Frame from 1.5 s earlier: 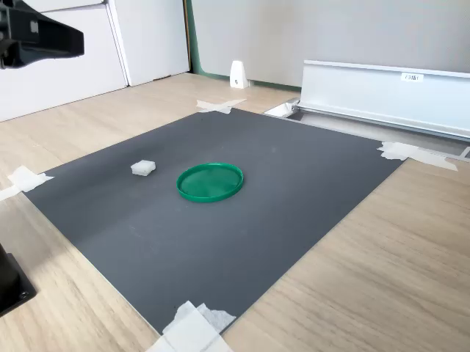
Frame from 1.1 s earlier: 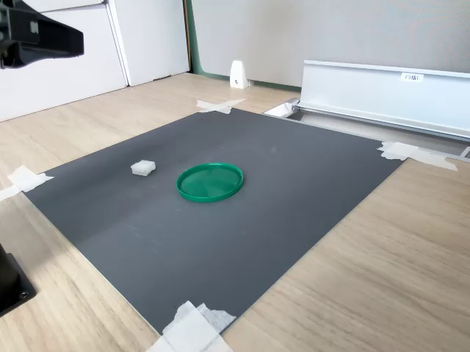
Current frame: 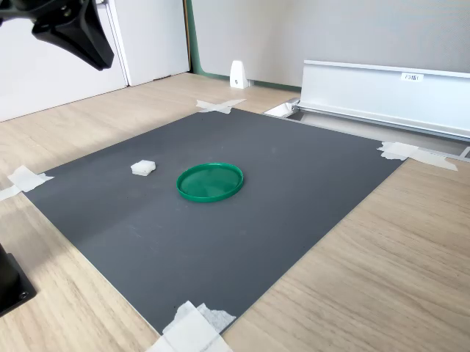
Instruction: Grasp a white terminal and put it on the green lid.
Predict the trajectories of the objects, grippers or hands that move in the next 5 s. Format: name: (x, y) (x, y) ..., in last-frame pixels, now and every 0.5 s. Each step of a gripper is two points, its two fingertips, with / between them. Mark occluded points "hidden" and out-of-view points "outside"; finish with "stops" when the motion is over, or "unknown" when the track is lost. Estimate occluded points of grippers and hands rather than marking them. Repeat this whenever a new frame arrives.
white terminal block: (143, 168) (143, 168) (143, 168) (143, 168) (143, 168) (143, 168) (143, 168) (143, 168) (143, 168) (143, 163) (153, 136)
gripper: (105, 59)/(105, 59) (112, 92)/(118, 90) (91, 89)/(150, 80) (82, 82)/(136, 85) (117, 114)/(164, 118) (114, 144)/(158, 152) (119, 161)/(160, 171) (122, 159)/(163, 167) (121, 163)/(160, 168) (130, 167)/(153, 170) (134, 118)/(157, 117)

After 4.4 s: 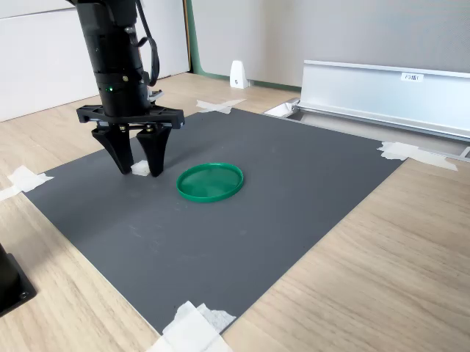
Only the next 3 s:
white terminal block: (142, 168) (145, 141) (183, 118) (204, 157) (211, 178) stops
gripper: (126, 166)/(157, 170) (134, 145)/(155, 145) (164, 102)/(191, 100) (188, 165)/(215, 161) (199, 182)/(225, 178) (195, 127)/(247, 114) outside

